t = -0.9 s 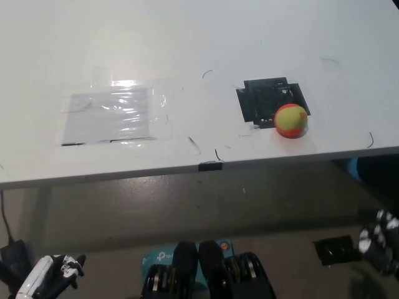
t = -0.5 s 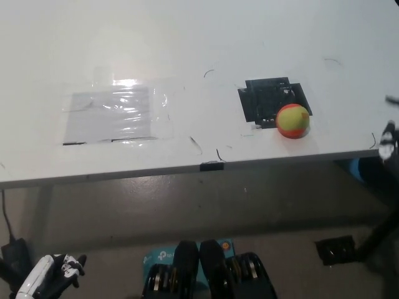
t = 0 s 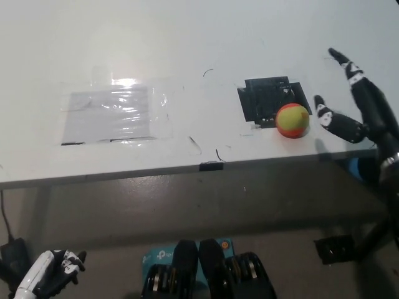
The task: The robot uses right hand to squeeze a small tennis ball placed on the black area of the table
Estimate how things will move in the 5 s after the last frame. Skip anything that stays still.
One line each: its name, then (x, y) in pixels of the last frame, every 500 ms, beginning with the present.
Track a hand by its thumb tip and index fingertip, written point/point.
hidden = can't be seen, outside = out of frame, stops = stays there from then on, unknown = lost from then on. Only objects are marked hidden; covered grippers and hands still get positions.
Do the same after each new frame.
yellow and orange tennis ball: (292, 120) (292, 120) (293, 120) (294, 120) (292, 124) (293, 132) (305, 121) (320, 92) (318, 93) (312, 102) (308, 103)
left robot hand: (84, 253)/(84, 270) (86, 253)/(85, 271) (88, 255)/(88, 270) (93, 253)/(93, 267) (97, 252)/(98, 264) (97, 254)/(98, 268) (97, 258)/(96, 272) (96, 260)/(96, 273) (94, 259)/(94, 273) stops
right robot hand: (317, 97)/(330, 50) (279, 123)/(296, 69) (275, 125)/(288, 87) (275, 122)/(290, 92) (271, 124)/(286, 101) (272, 128)/(286, 111) (284, 116)/(299, 99) (297, 85)/(315, 70) (297, 82)/(319, 69) (291, 89)/(318, 78) (286, 92)/(310, 79)

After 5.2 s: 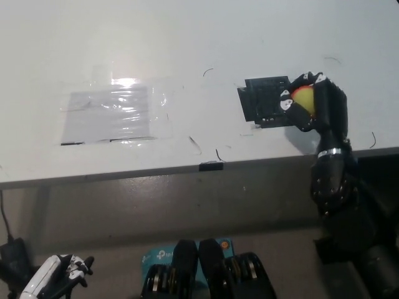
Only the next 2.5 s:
yellow and orange tennis ball: (307, 102) (302, 123) (297, 124) (292, 127) (294, 131) (294, 132)
right robot hand: (284, 93)/(305, 77) (281, 119)/(298, 94) (274, 119)/(289, 87) (259, 121)/(276, 84) (271, 108)/(283, 63) (349, 125)/(366, 84)

